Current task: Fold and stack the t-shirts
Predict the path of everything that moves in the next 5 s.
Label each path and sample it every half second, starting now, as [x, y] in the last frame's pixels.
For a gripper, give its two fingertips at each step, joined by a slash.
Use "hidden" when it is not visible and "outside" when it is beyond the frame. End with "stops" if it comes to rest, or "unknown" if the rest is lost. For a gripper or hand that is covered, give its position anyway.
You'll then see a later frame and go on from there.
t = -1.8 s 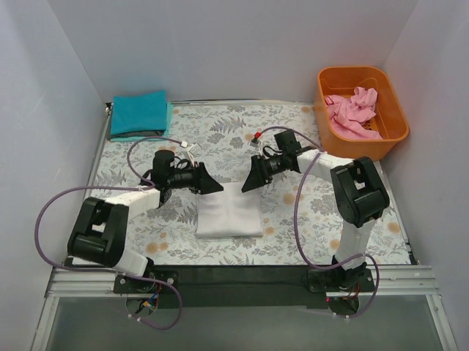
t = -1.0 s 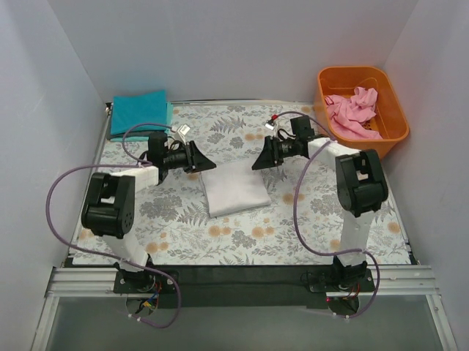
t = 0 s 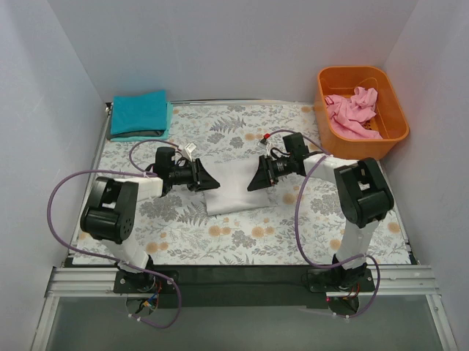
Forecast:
folded white t-shirt: [234, 187] [233, 185] [230, 180] [232, 181] [240, 188] [245, 192] [245, 193] [245, 193] [244, 193] [245, 190] [244, 183]
robot's left gripper: [218, 187]/[221, 185] [224, 213]/[227, 210] [202, 185]/[209, 182] [195, 176]/[201, 173] [206, 186]/[210, 183] [185, 170]/[200, 171] [157, 163]/[176, 156] [160, 174]/[177, 166] [164, 179]/[180, 171] [193, 195]/[207, 187] [217, 183]/[230, 176]
robot's right gripper: [246, 189]/[248, 189] [245, 209]/[247, 210] [244, 191]/[251, 188] [236, 167]/[244, 163] [245, 183]/[252, 178] [250, 169]/[267, 151] [207, 166]/[220, 155] [212, 172]/[222, 166] [219, 173]/[222, 172] [222, 169]/[223, 169] [223, 161]/[225, 161]

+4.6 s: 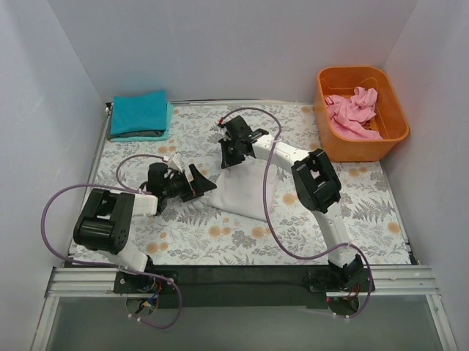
folded white t-shirt: [245, 189] [244, 182] [242, 175] [234, 164] [211, 145] [210, 144] [215, 147] [239, 160] [239, 160] [242, 159] [244, 157]
robot's left gripper: [202, 193]/[216, 185] [222, 181]/[235, 174] [229, 174]/[231, 173] [213, 156]/[216, 156] [181, 119]/[187, 119] [176, 123]/[191, 121] [193, 143]/[199, 142] [197, 172]/[208, 165] [177, 179]/[187, 168] [179, 184]/[189, 171] [205, 176]/[216, 168]
robot's right gripper: [222, 167]/[224, 167] [224, 160]/[225, 160] [226, 157]/[230, 157] [254, 132]/[275, 135] [263, 137]/[284, 138] [261, 141]/[282, 141] [258, 142]/[275, 140] [249, 132]/[263, 127] [207, 163]/[218, 151] [214, 160]/[215, 158] [219, 151]/[220, 150]

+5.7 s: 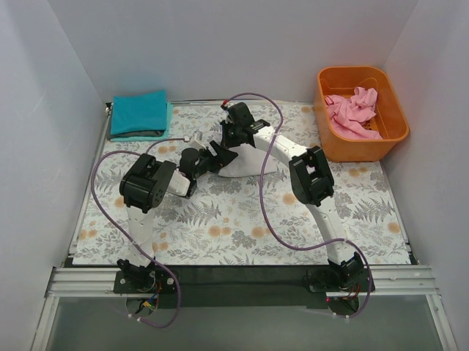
folded white t-shirt: [247, 157] [243, 154] [210, 133] [193, 118] [182, 114] [173, 107] [166, 101] [159, 101] [150, 104] [142, 107] [139, 109]
robot's left gripper: [227, 159]/[236, 153] [228, 155]/[230, 153] [191, 133]/[194, 133] [177, 115]/[181, 115] [164, 108]/[168, 109] [159, 96]/[163, 97] [154, 88]/[158, 89] [154, 84]/[158, 85] [136, 84]/[139, 85] [124, 111]/[128, 111] [101, 114]/[114, 111]
robot's right gripper: [222, 145]/[223, 145] [224, 140]/[235, 139] [268, 118]/[292, 118] [264, 129]/[287, 128] [263, 130]/[285, 128] [263, 130]/[285, 128] [262, 130]/[284, 128] [262, 130]/[283, 128] [262, 130]/[283, 128] [260, 134]/[281, 132] [256, 136]/[277, 133]

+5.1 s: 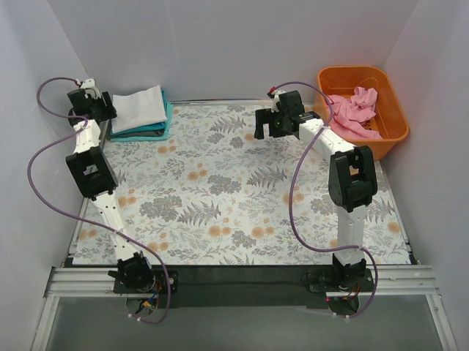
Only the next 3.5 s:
robot's left gripper: [102, 113]/[116, 110] [107, 113]/[120, 111] [109, 126]/[119, 123] [114, 130]/[117, 129] [105, 123]/[107, 123] [102, 126]/[104, 126] [99, 132]/[118, 129] [135, 129]/[157, 127]
robot's right gripper: [256, 136]/[276, 133] [256, 136]/[276, 133] [256, 136]/[276, 133] [256, 136]/[276, 133] [256, 137]/[276, 133] [256, 138]/[276, 134] [259, 140]/[280, 134] [298, 142]/[322, 135]

